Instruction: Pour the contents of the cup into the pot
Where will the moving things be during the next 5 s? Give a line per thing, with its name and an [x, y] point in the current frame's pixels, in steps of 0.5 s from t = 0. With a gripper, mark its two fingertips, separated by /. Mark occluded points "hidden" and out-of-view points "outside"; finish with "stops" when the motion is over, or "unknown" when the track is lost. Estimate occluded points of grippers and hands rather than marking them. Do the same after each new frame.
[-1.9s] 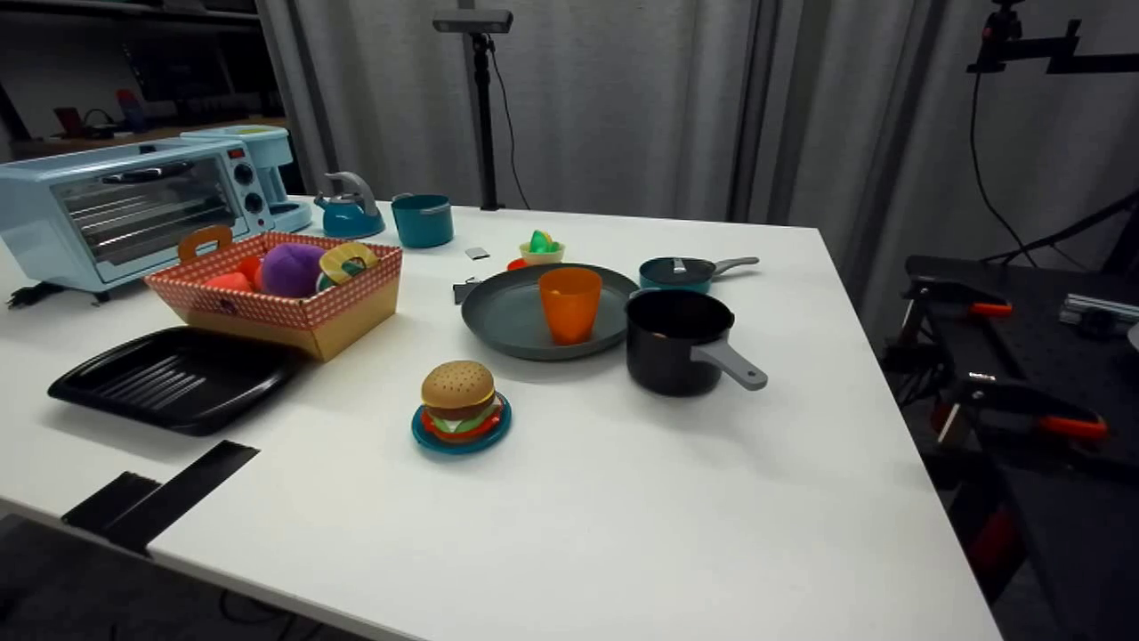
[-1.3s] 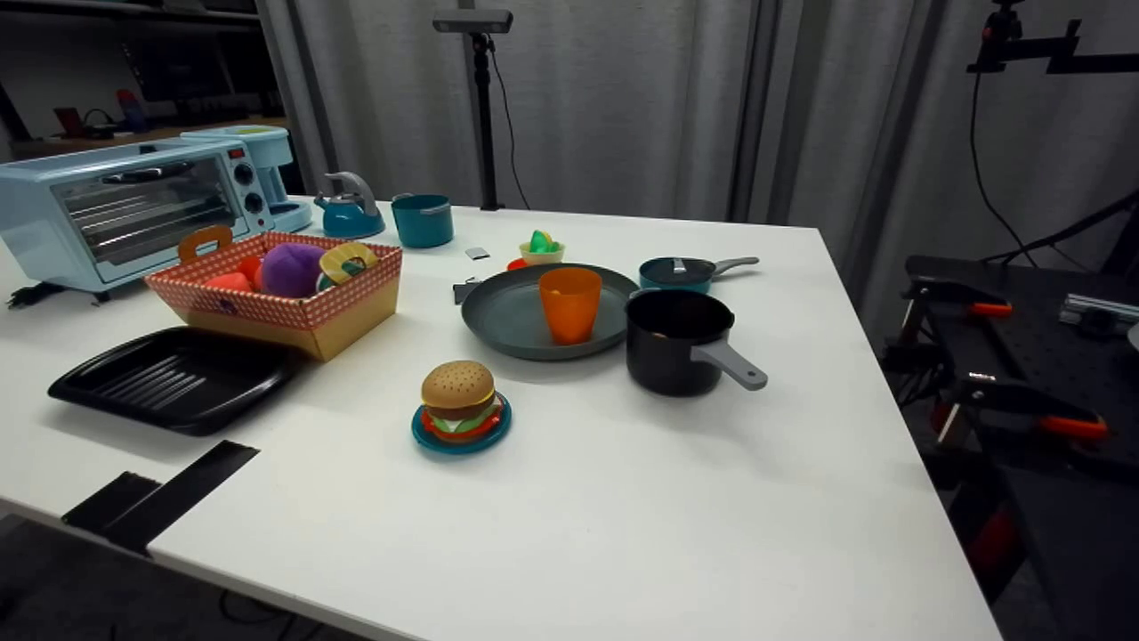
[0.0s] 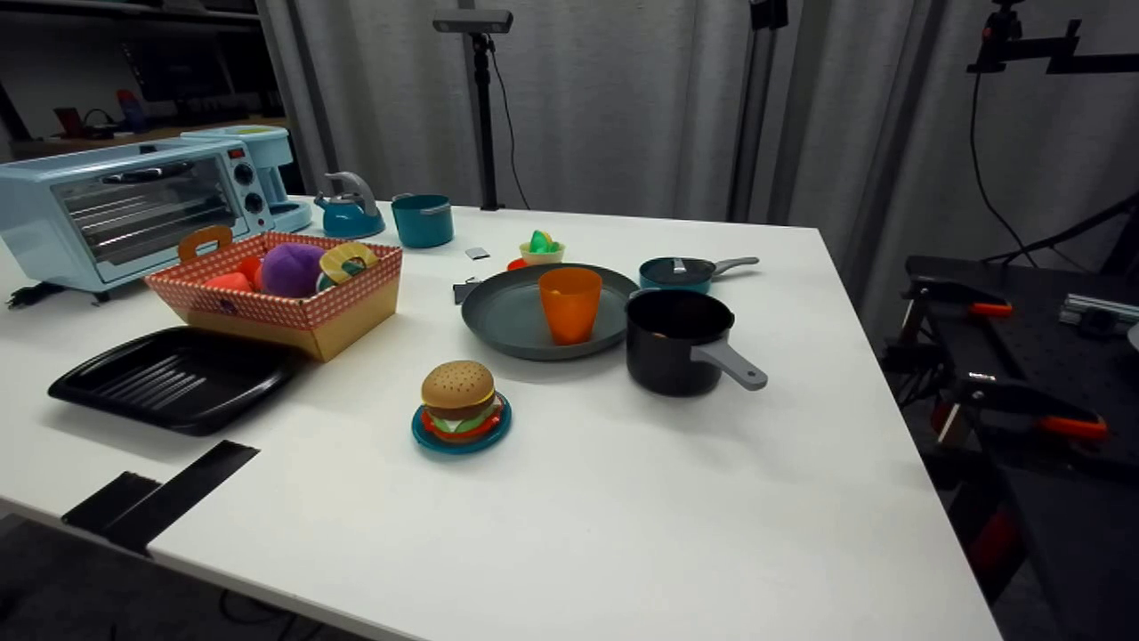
gripper: [780, 24]/[766, 26] [748, 62]/[740, 66] [711, 122]/[715, 133] [673, 157]/[681, 170] [639, 177]/[648, 192] [644, 190]/[657, 204] [644, 192]/[658, 206] [643, 196]/[658, 210] [601, 214]/[620, 228] [576, 230]/[597, 238] [591, 249]/[623, 253]

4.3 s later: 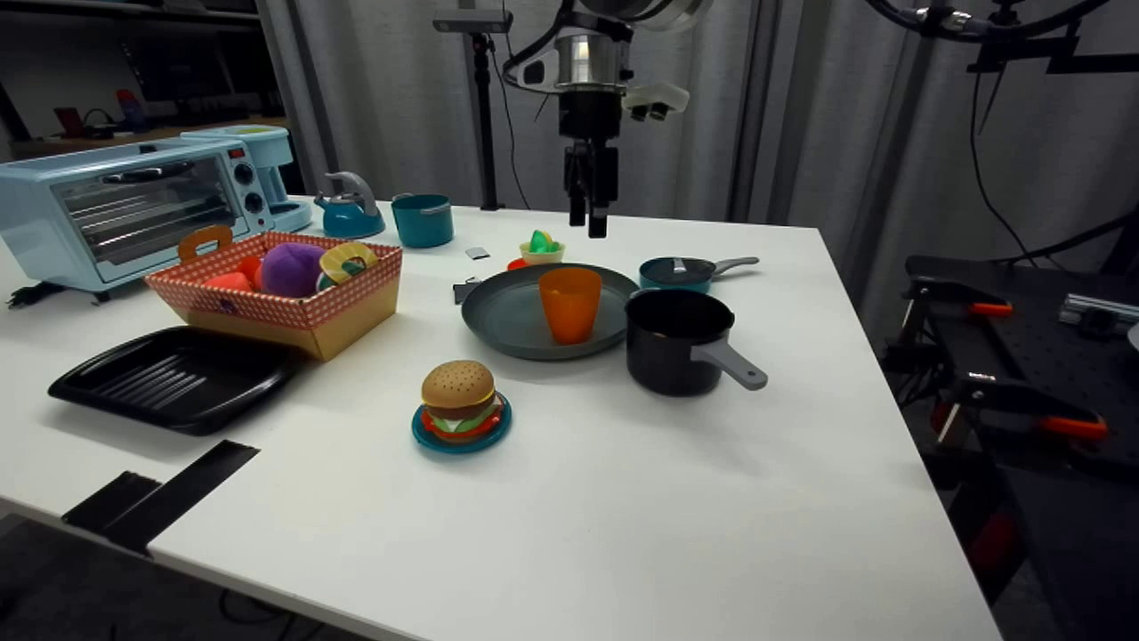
orange plastic cup: [569, 304] [569, 304] [569, 304] [569, 304] [569, 304] [569, 304] [570, 304] [569, 297] [560, 276] [573, 252] [617, 242]
gripper: [580, 225]/[599, 237] [583, 233]/[608, 239] [591, 271]/[630, 271] [568, 259]/[608, 258] [557, 254]/[590, 254] [556, 266]/[580, 268] [561, 280]/[578, 284] [560, 285]/[564, 286] [554, 264]/[555, 265] [566, 236]/[567, 237] [620, 230]/[620, 231]

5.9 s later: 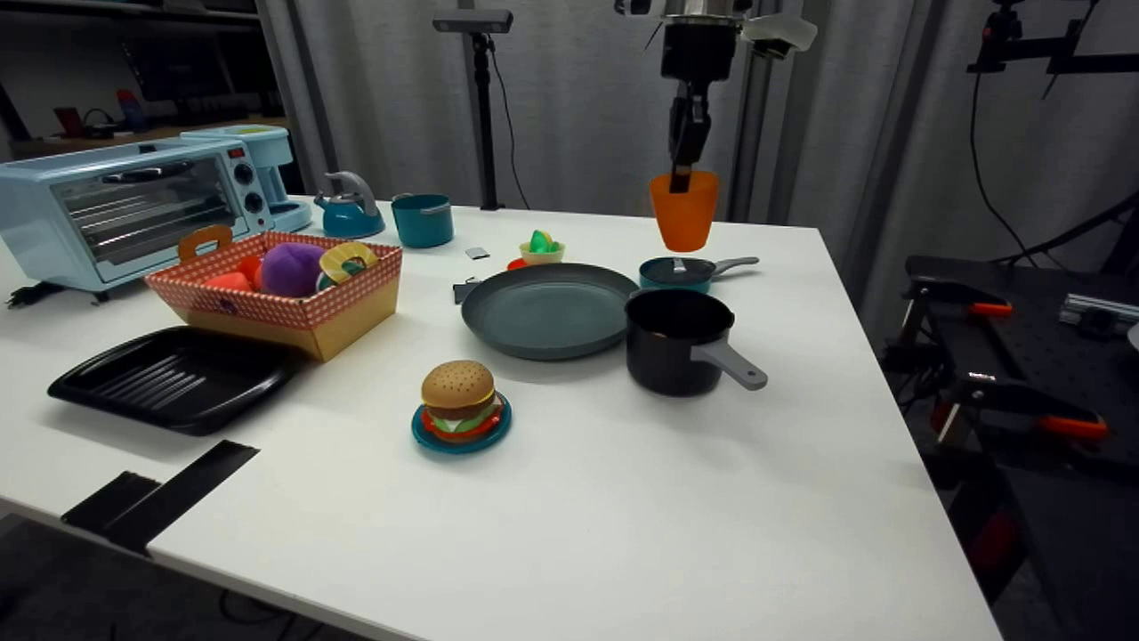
orange plastic cup: [683, 208] [699, 217] [699, 217] [706, 212] [713, 207] [719, 203] [714, 200] [711, 194] stops
gripper: [677, 192]/[678, 193] [691, 197]/[692, 198] [689, 194]/[690, 196] [704, 190]/[705, 192] [702, 180]/[704, 182] [706, 181]/[708, 183] [700, 182]/[701, 185] [692, 172]/[693, 175] [696, 168]/[697, 171] [691, 170]/[693, 173] [682, 166]/[684, 168]

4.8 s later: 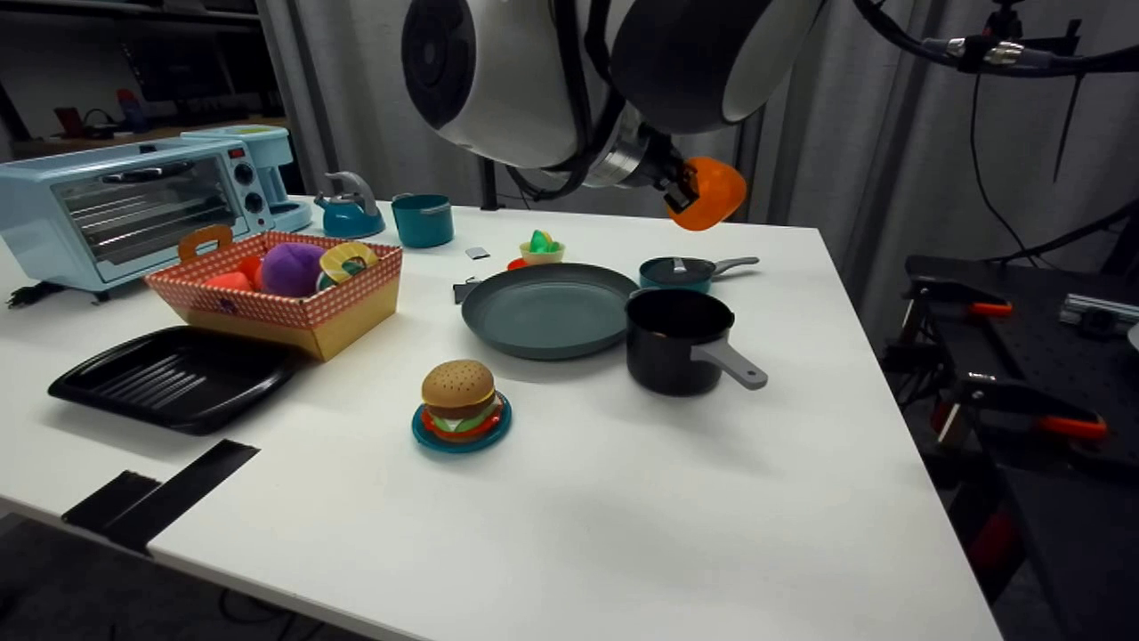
orange plastic cup: [705, 192] [706, 191] [708, 186] [708, 181] [702, 176] [696, 176] [677, 185] [669, 184] [675, 187] [664, 195] [678, 215]
yellow toy fry: hidden hidden hidden [666, 247] [545, 302] [495, 317] stops
yellow toy fry: hidden hidden hidden hidden [628, 290] [605, 313] stops
yellow toy fry: hidden hidden hidden [690, 291] [675, 330] hidden hidden hidden hidden hidden hidden
gripper: [683, 168]/[685, 171] [681, 164]/[683, 167] [683, 157]/[685, 160] [681, 150]/[683, 153] [671, 145]/[673, 148] [667, 144]/[669, 147] [654, 165]/[656, 168] [656, 163]/[656, 165] [668, 168]/[668, 170] [663, 179]/[663, 180] [660, 192]/[661, 192]

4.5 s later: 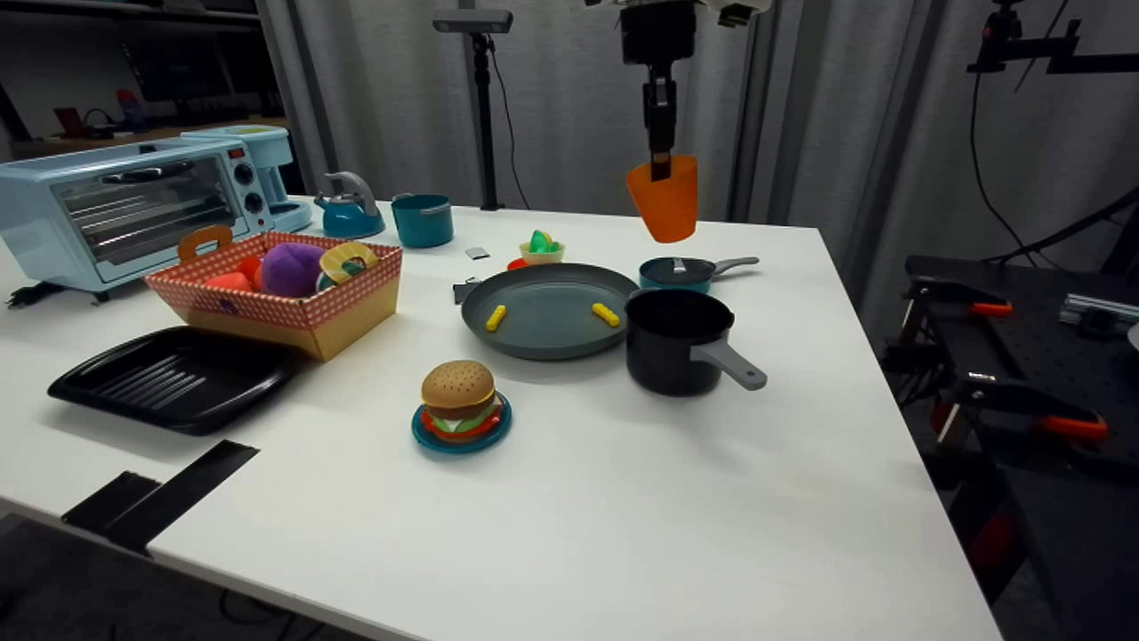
orange plastic cup: [664, 196] [679, 216] [694, 237] [706, 242] [701, 260] [697, 274] [693, 288] stops
gripper: [662, 180]/[662, 181] [661, 193]/[662, 193] [686, 222]/[687, 222] [701, 228]/[702, 228] [697, 247]/[698, 247] [689, 255]/[692, 257] [684, 247]/[695, 255] [686, 238]/[700, 243] [701, 202]/[716, 199] [718, 188]/[733, 193] [719, 161]/[738, 167]

